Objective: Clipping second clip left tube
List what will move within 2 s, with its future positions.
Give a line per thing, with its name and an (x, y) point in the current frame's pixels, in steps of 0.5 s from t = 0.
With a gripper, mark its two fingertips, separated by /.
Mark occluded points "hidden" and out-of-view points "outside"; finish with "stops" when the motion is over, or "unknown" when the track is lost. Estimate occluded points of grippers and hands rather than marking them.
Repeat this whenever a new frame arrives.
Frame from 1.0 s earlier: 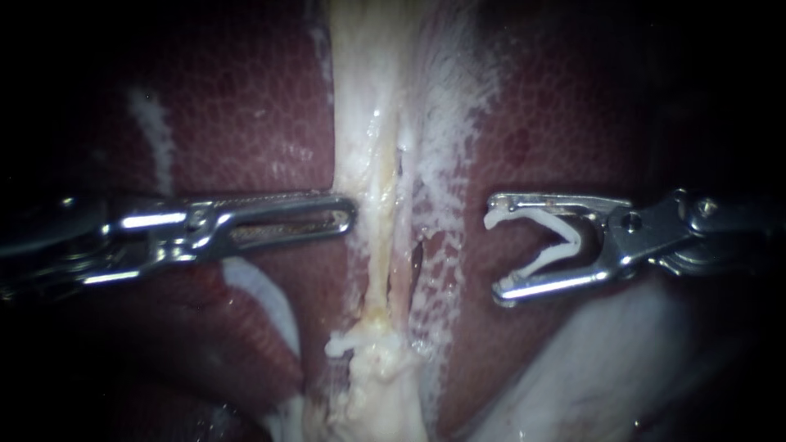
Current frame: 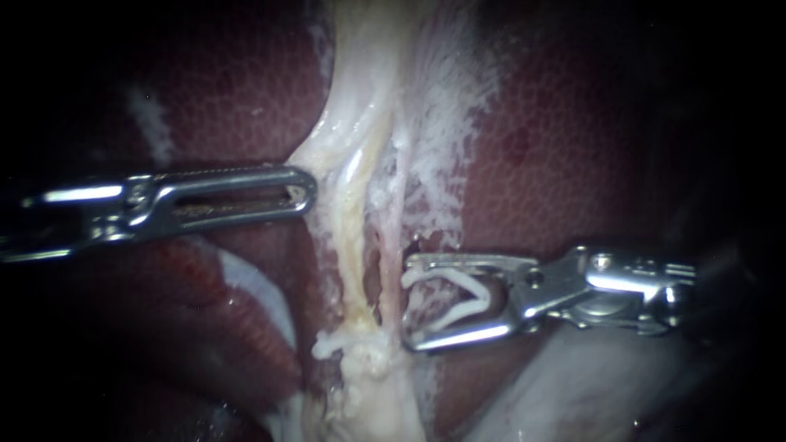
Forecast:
white surgical clip: (446, 300) (418, 307) (391, 312) (365, 318) (339, 323)
right gripper: (410, 260)/(407, 343) (379, 269)/(379, 349) (357, 278)/(353, 353) (334, 287)/(326, 357) (311, 296)/(300, 361)

